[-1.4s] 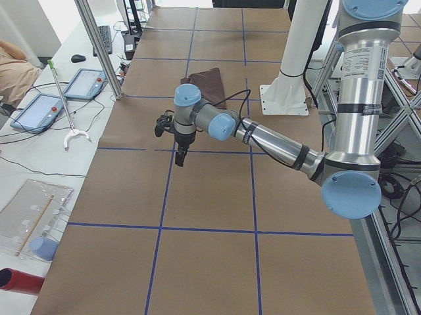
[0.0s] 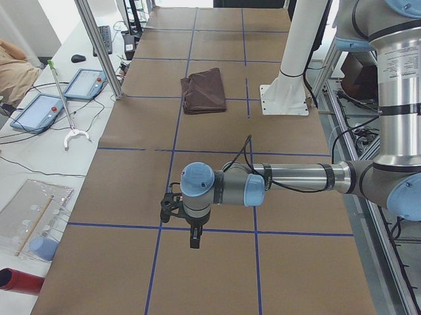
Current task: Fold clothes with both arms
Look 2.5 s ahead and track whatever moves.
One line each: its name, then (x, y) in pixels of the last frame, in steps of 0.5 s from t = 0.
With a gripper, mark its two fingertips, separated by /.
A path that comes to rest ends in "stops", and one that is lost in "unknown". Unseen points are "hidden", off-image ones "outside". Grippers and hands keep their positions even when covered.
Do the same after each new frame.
robot's left gripper: (196, 243)/(199, 218) (199, 233)/(201, 209) (192, 229)/(196, 205) stops

